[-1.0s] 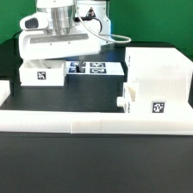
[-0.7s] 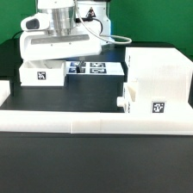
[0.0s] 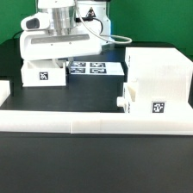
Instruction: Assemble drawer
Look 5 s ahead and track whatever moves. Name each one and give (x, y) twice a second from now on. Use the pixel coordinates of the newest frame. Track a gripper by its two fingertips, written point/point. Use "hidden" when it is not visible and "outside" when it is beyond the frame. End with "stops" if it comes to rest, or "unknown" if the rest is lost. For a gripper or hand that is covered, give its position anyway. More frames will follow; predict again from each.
white drawer with knob: (44, 73) (44, 73) (63, 69) (67, 71) (74, 74) (82, 76) (86, 77) (86, 81) (91, 83) (102, 82) (104, 83)
gripper: (63, 74)/(64, 74) (63, 74)/(64, 74) (82, 66)/(84, 65) (82, 67)/(84, 66) (79, 69)/(80, 68) (77, 71)/(78, 70) (76, 72)/(77, 71) (79, 77)/(79, 76) (81, 79)/(81, 78) (89, 80)/(88, 79) (91, 80)/(91, 79)

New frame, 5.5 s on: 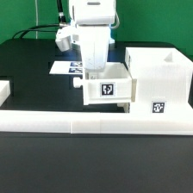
white drawer with knob: (106, 83) (111, 84) (115, 84) (115, 84) (115, 83) (115, 83) (115, 83) (116, 83) (116, 82) (136, 82) (144, 82)
gripper: (92, 80)/(92, 79) (96, 80)/(96, 79) (102, 81)/(102, 80) (102, 81)/(102, 80) (102, 82)/(101, 78) (103, 72)/(101, 61) (80, 58)/(78, 46) (74, 74)/(72, 60) (82, 89)/(82, 74) (102, 91)/(101, 75) (118, 91)/(118, 75)

